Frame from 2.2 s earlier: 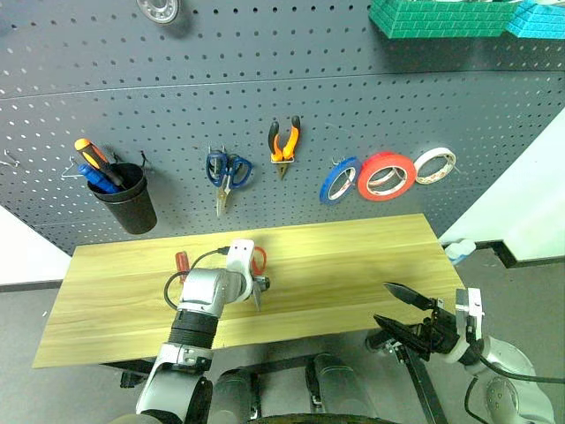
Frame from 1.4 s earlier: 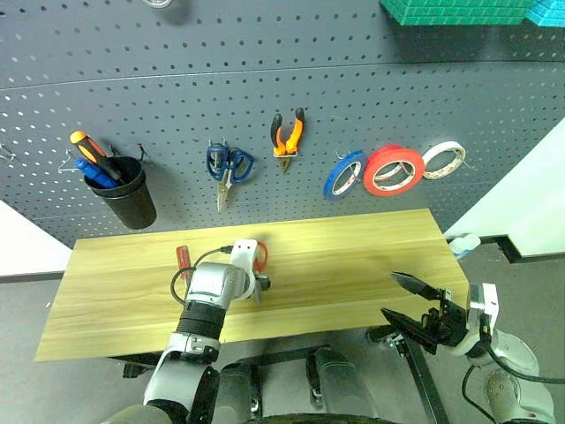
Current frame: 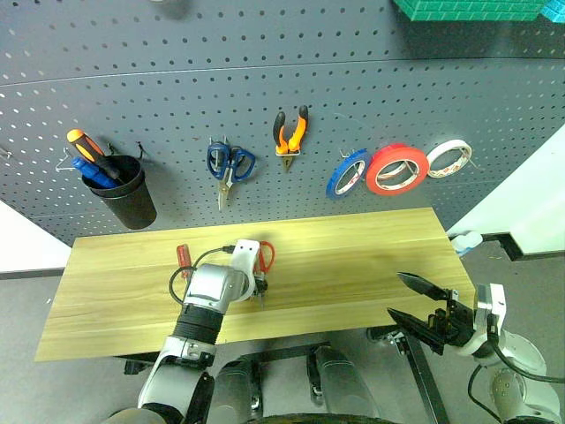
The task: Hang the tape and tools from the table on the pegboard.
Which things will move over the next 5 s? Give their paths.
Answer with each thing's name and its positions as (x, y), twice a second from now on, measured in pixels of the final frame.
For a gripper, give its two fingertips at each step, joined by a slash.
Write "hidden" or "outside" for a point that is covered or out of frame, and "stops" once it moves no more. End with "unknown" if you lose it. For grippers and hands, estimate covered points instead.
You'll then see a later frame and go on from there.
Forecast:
red-handled scissors: (260, 267) (260, 265) (257, 264) (255, 262) (253, 259) (252, 255) (253, 248) (249, 246) (245, 243) (244, 239) (240, 227)
left gripper: (253, 282)/(262, 282) (253, 279)/(262, 279) (251, 277)/(258, 278) (247, 276)/(254, 278) (244, 273)/(251, 275) (239, 267)/(246, 271) (237, 260)/(244, 264) (233, 258)/(239, 262) (229, 256)/(234, 259) (227, 250)/(232, 254) (224, 237)/(229, 241)
right gripper: (396, 272)/(387, 308) (380, 265)/(368, 300) (365, 254)/(350, 289) (358, 241)/(341, 278) (350, 228)/(332, 264) (343, 217)/(324, 252) (341, 212)/(323, 247) (364, 243)/(350, 280) (387, 275)/(376, 312) (400, 281)/(391, 318) (401, 257)/(393, 291)

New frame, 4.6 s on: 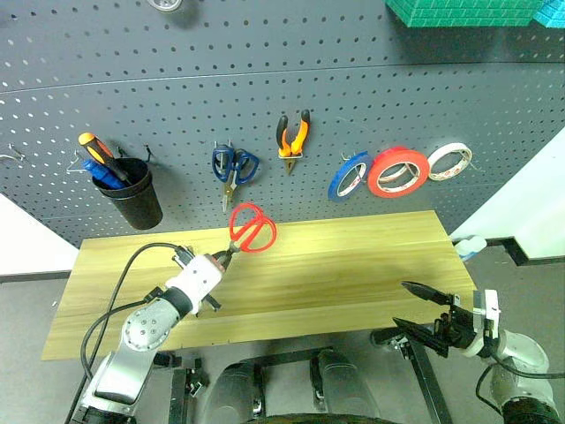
red-handled scissors: (244, 238) (239, 224) (222, 211) (219, 202) (226, 196) (229, 191) (227, 189) (226, 187) (226, 187) (228, 185) (231, 176)
left gripper: (227, 249)/(232, 253) (223, 234)/(229, 238) (206, 220)/(211, 223) (203, 213)/(208, 215) (212, 208)/(217, 210) (213, 205)/(222, 211) (204, 212)/(225, 225) (195, 219)/(227, 238) (178, 245)/(216, 258) (159, 265)/(201, 270) (155, 268)/(196, 268)
right gripper: (401, 283)/(392, 319) (401, 251)/(393, 284) (385, 231)/(373, 263) (375, 223)/(363, 255) (369, 227)/(358, 262) (362, 233)/(352, 269) (360, 228)/(349, 264) (358, 223)/(346, 260) (362, 237)/(353, 279) (369, 252)/(363, 296) (375, 268)/(371, 312)

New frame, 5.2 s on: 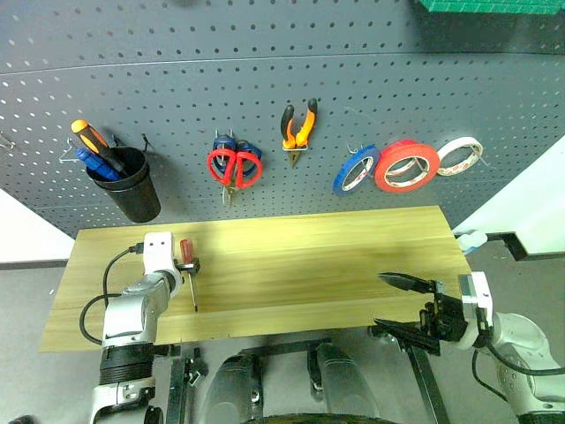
red-handled scissors: (233, 172) (232, 164) (229, 165) (230, 165) (230, 166) (232, 170) (235, 182) (233, 192) stops
red-handled screwdriver: (190, 268) (188, 261) (187, 260) (190, 263) (194, 268) (200, 258) (208, 238) (206, 211) (198, 188) (174, 140) (145, 113)
left gripper: (157, 265)/(197, 263) (162, 267)/(197, 265) (169, 262)/(198, 261) (180, 263)/(197, 263) (188, 264)/(201, 265) (198, 252)/(208, 256) (207, 230)/(216, 238) (202, 202)/(215, 211) (195, 176)/(209, 185) (168, 129)/(185, 138) (136, 107)/(155, 113)
right gripper: (378, 275)/(373, 320) (379, 278)/(373, 323) (379, 278)/(373, 325) (374, 269)/(368, 316) (370, 261)/(363, 306) (364, 253)/(357, 297) (358, 244)/(352, 286) (357, 226)/(348, 267) (361, 224)/(353, 261) (363, 229)/(356, 267) (363, 232)/(358, 270)

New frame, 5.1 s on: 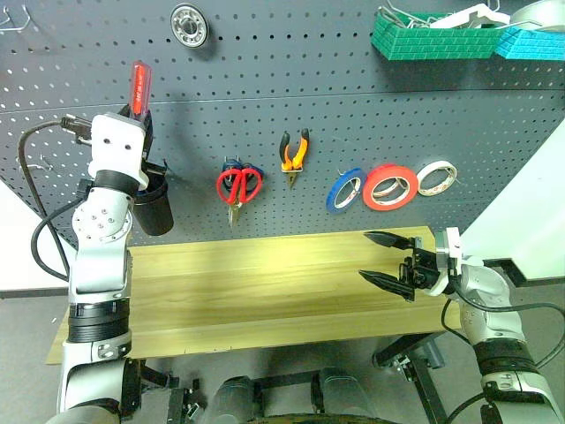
red-handled screwdriver: (139, 109) (130, 136) (136, 154) (149, 172) (152, 180) (149, 181) (149, 182) stops
left gripper: (130, 104)/(149, 110) (121, 132)/(139, 135) (116, 145)/(145, 146) (112, 155)/(159, 155) (127, 168)/(179, 172) (171, 194)/(212, 206) (183, 226)/(219, 239) (180, 244)/(215, 254) (177, 261)/(212, 269) (180, 274)/(215, 281) (185, 284)/(220, 289)
right gripper: (363, 233)/(358, 271) (369, 227)/(366, 264) (371, 220)/(369, 256) (372, 218)/(370, 253) (375, 215)/(371, 248) (379, 209)/(371, 238) (382, 212)/(367, 233) (393, 236)/(368, 248) (403, 260)/(368, 262) stops

